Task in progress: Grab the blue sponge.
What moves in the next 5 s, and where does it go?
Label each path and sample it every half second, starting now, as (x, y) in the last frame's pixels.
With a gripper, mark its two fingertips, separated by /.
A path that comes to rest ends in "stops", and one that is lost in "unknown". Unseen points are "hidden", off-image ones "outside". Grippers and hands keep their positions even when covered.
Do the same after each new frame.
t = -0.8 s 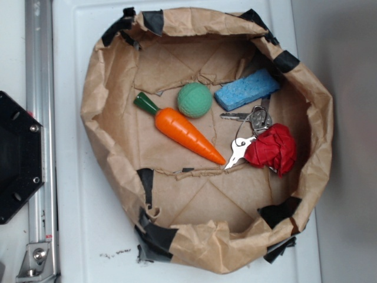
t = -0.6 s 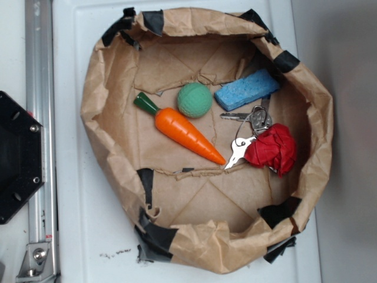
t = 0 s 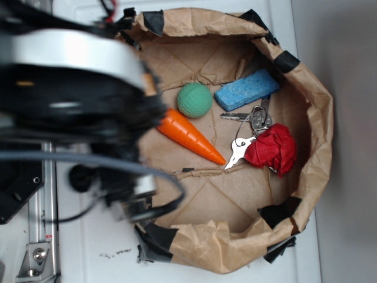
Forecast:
blue sponge: (246, 90) hidden (244, 93) (239, 93) stops
crumpled red paper: (272, 149) (272, 149) (270, 147) (264, 147) stops
silver keys on ring: (247, 133) (247, 133) (244, 133) (238, 132) (234, 132) (231, 131) stops
black robot gripper: (123, 91)/(118, 150) (218, 70)/(224, 119) (239, 70)/(252, 112) (231, 72)/(246, 112) (211, 74)/(221, 118) (190, 78)/(195, 124) (184, 78)/(184, 127) (192, 72)/(191, 119) (217, 71)/(212, 117) (239, 73)/(231, 118) (240, 75)/(233, 119)

